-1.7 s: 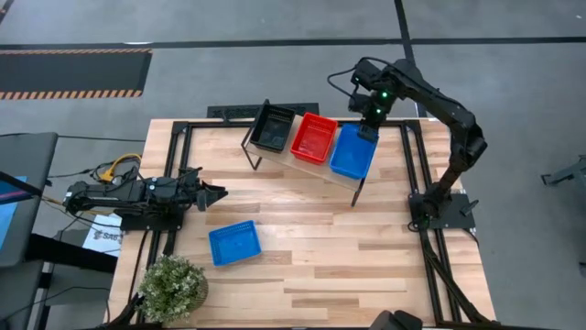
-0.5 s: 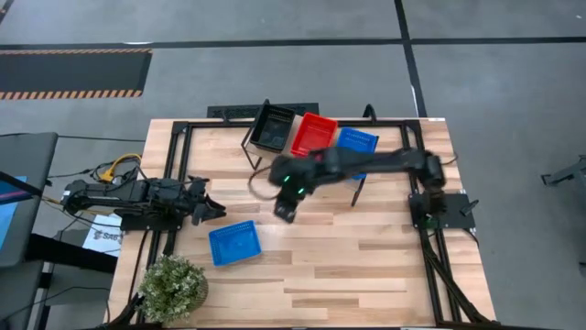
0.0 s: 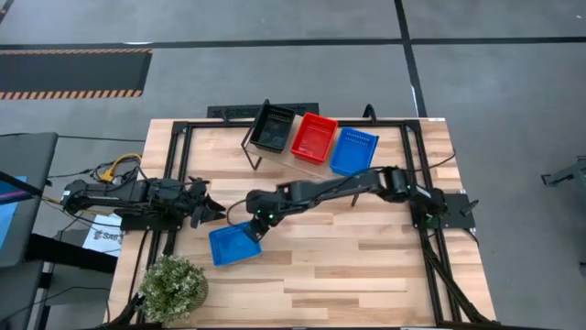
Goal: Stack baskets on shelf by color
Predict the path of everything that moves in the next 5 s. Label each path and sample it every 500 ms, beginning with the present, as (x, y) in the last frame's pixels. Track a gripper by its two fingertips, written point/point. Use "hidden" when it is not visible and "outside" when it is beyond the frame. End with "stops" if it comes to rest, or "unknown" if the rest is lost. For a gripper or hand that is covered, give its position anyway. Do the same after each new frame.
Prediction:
blue plastic basket: (234, 243) (238, 243) (242, 244) (242, 244) (240, 244) (227, 245) (203, 247) (206, 249) (219, 254) (255, 261) (297, 269)
robot's left gripper: (226, 210)/(226, 216) (226, 210)/(226, 216) (226, 209)/(226, 215) (226, 206)/(227, 213) (226, 206)/(227, 213) (226, 206)/(227, 213) (225, 214)/(224, 220) (220, 217)/(222, 223) (215, 237)/(215, 237) (281, 252)/(281, 252) (264, 225)/(264, 225)
robot's right gripper: (252, 230)/(258, 224) (248, 240)/(255, 235) (248, 238)/(253, 234) (273, 241)/(278, 236) (264, 235)/(276, 229) (259, 246)/(270, 240) (262, 245)/(271, 236) (295, 217)/(302, 205) (316, 189)/(323, 176) (328, 187)/(335, 173) (319, 205)/(322, 191)

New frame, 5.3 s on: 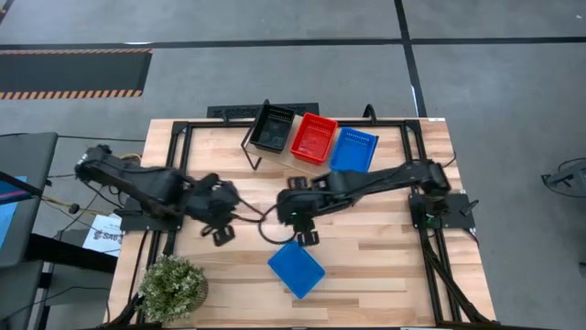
blue plastic basket: (297, 269) (297, 269) (296, 267) (303, 238) (338, 151) (350, 136) (356, 139) (355, 144) (354, 146) (353, 150) (353, 151)
robot's left gripper: (237, 211)/(239, 214) (222, 201)/(230, 218) (219, 198)/(227, 215) (217, 196)/(227, 211) (215, 186)/(225, 201) (215, 185)/(225, 200) (215, 182)/(226, 197) (215, 180)/(226, 194) (215, 177)/(227, 190) (215, 175)/(227, 189) (216, 148)/(226, 160)
robot's right gripper: (292, 223)/(290, 209) (285, 252)/(280, 240) (285, 256)/(281, 246) (296, 225)/(296, 224) (354, 125)/(354, 125) (361, 116)/(362, 116) (364, 128)/(364, 127) (362, 130)/(363, 129) (361, 132)/(362, 130) (363, 137)/(365, 132) (366, 112)/(369, 104)

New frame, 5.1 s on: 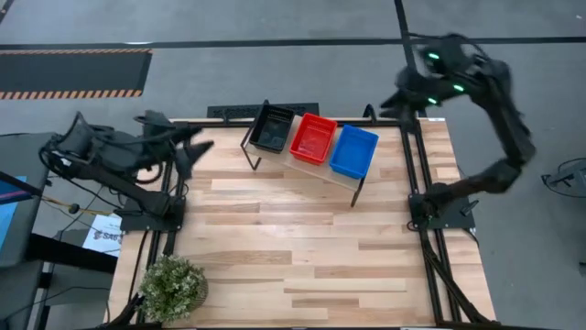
robot's left gripper: (205, 132)/(215, 144) (194, 142)/(197, 154) (209, 176)/(206, 188) (229, 204)/(223, 215) stops
robot's right gripper: (376, 115)/(378, 107) (381, 154)/(380, 145) (382, 180)/(379, 172) (379, 212)/(372, 203) (370, 220)/(366, 211) stops

